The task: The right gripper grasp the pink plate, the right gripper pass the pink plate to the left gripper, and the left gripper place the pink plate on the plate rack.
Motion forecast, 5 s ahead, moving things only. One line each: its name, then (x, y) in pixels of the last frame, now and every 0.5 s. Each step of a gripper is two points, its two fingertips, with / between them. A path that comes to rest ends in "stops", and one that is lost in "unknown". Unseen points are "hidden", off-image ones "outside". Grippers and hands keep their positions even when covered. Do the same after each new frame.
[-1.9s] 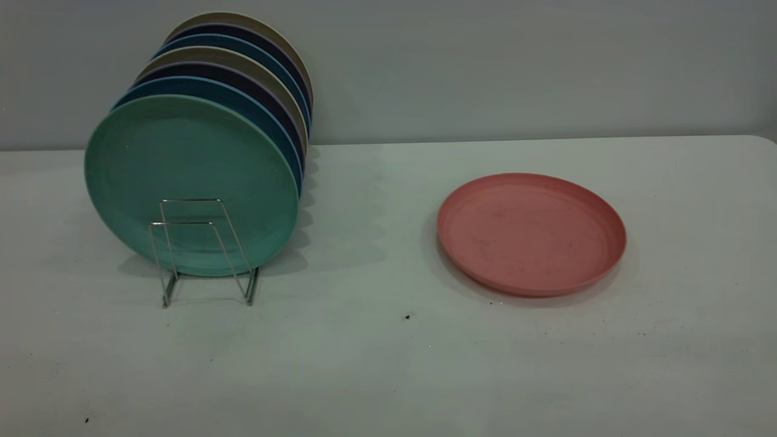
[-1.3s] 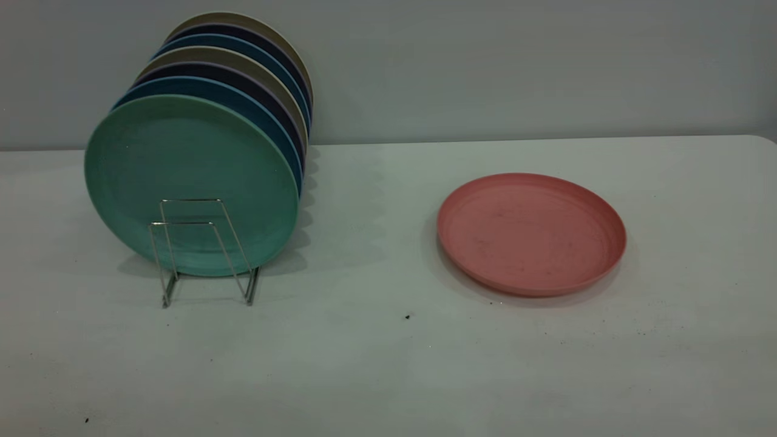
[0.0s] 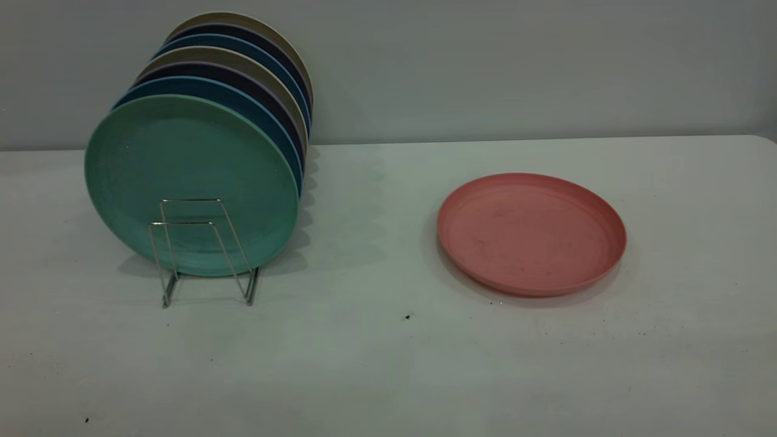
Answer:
pink plate: (532, 234) (532, 234) (532, 234) (532, 234) (532, 234) (532, 234) (532, 234) (527, 233) (520, 252) (498, 258) (495, 234)
robot's left gripper: outside outside outside outside outside outside outside outside outside outside (85, 178)/(108, 134)
robot's right gripper: outside outside outside (690, 129)/(717, 147) (649, 210)/(672, 226) (639, 228)/(663, 245) (618, 236)/(641, 251) (594, 245)/(609, 252) (597, 250)/(598, 251) (569, 245)/(570, 245) (576, 226)/(577, 226)

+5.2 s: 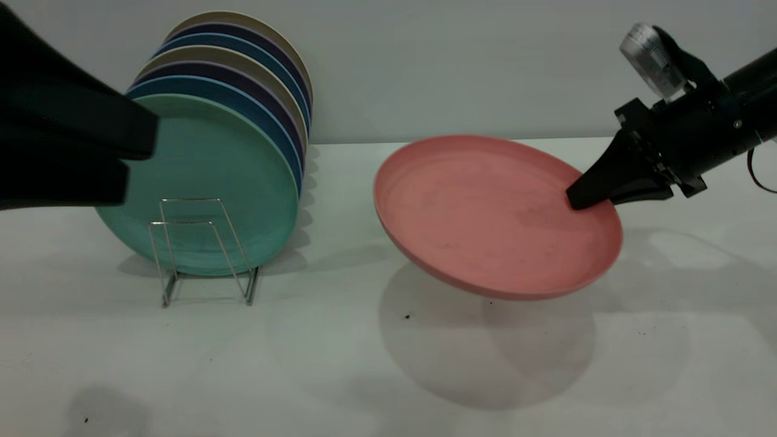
pink plate: (498, 217) (415, 253) (355, 258) (294, 262) (235, 248) (229, 252) (229, 254) (229, 256) (181, 174) (157, 150) (132, 127)
robot's left gripper: (130, 184)/(155, 138) (185, 224)/(210, 181) (186, 234)/(213, 195) (180, 237)/(209, 199) (185, 229)/(199, 211) (183, 227)/(191, 218) (185, 225)/(192, 217) (187, 220)/(194, 214) (169, 110)/(170, 119) (129, 56)/(126, 70) (119, 19)/(118, 33)
robot's right gripper: (573, 202)/(574, 203) (500, 220)/(501, 220) (451, 227)/(452, 227) (397, 233)/(398, 234) (350, 212)/(352, 213) (344, 210)/(363, 222) (392, 180)/(415, 204) (524, 227)/(547, 244) (577, 260)/(603, 273) (577, 260)/(603, 273) (602, 276)/(633, 285)

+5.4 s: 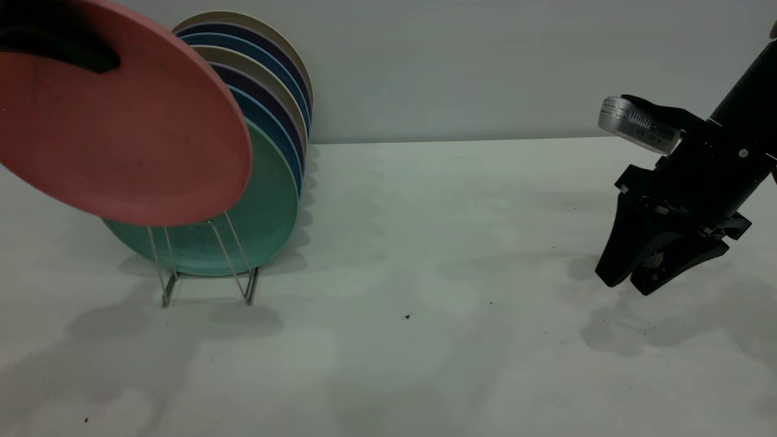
pink plate: (113, 108) (118, 101) (124, 126) (136, 159) (154, 188) (182, 208) stops
robot's left gripper: (121, 44)/(118, 58) (132, 38)/(130, 51) (144, 74)/(142, 86) (162, 121)/(160, 132) (167, 125)/(164, 145) (167, 103)/(160, 144) outside/(131, 33) outside outside outside outside
robot's right gripper: (605, 277)/(635, 285) (605, 277)/(635, 285) (605, 277)/(635, 285) (605, 277)/(635, 285) (605, 277)/(635, 285) (607, 279)/(638, 287) (640, 265)/(675, 269) outside outside outside outside

